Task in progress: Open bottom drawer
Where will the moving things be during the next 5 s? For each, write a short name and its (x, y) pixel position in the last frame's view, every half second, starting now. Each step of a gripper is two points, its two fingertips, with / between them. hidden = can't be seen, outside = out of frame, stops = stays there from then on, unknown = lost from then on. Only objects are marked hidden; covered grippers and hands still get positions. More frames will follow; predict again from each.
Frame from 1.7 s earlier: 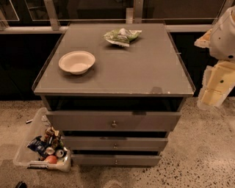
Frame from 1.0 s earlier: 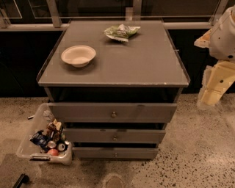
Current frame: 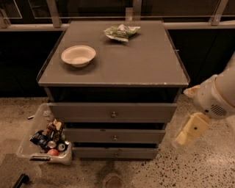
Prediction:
robot gripper with yellow fingers: (176, 145)/(184, 92) (167, 152)/(178, 103) (165, 158)/(178, 109) (164, 165)/(179, 116) (158, 176)/(176, 130) (149, 181)/(166, 138) (146, 182)/(164, 142) (143, 185)/(163, 147) (136, 187)/(157, 154) (132, 185)/(152, 158) (135, 177)/(144, 164)

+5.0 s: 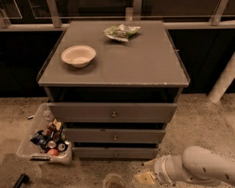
robot gripper with yellow fingers: (135, 177)/(144, 164) (137, 172)/(140, 168) (136, 168)/(137, 166) (133, 164)/(134, 162) (130, 159)/(131, 157) (130, 157)/(131, 155) (130, 156)/(132, 154) (131, 156)/(133, 154) (131, 156)/(133, 154) (132, 154)/(133, 153) (132, 153)/(133, 151)

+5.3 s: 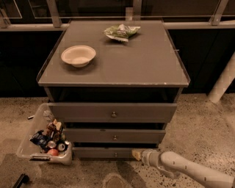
robot gripper with yellow fingers: (132, 152)/(134, 151) (135, 152)/(136, 151) (135, 152)/(136, 150) (134, 152)/(135, 150) (133, 152)/(134, 150) (131, 148)/(133, 147) (131, 145)/(133, 143) (130, 145)/(132, 144) (130, 146)/(131, 145) (129, 147)/(130, 145) (126, 148)/(127, 146)

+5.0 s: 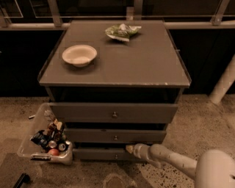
robot gripper with yellow fingers: (126, 148)/(127, 146) (134, 156)/(135, 154) (138, 162)/(139, 160) (137, 158)/(138, 156) (136, 154)/(137, 152) (135, 151)/(136, 150) (135, 148)/(136, 147) (135, 147)/(136, 146) (134, 149)/(135, 147) (133, 150)/(134, 148) (133, 151)/(134, 149)

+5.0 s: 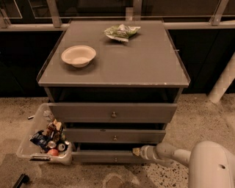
grey wooden drawer with knob: (115, 154) (115, 157) (115, 159) (115, 159) (115, 159) (115, 160) (115, 161) (115, 163) stops
robot gripper with yellow fingers: (133, 151)/(134, 149) (134, 158)/(135, 156) (134, 159)/(135, 157) (134, 158)/(135, 156) (135, 155)/(136, 153) (133, 159)/(134, 157) (133, 163)/(134, 161) (135, 166)/(136, 164) (138, 168)/(139, 166) (142, 165)/(143, 164) (146, 163)/(147, 161)

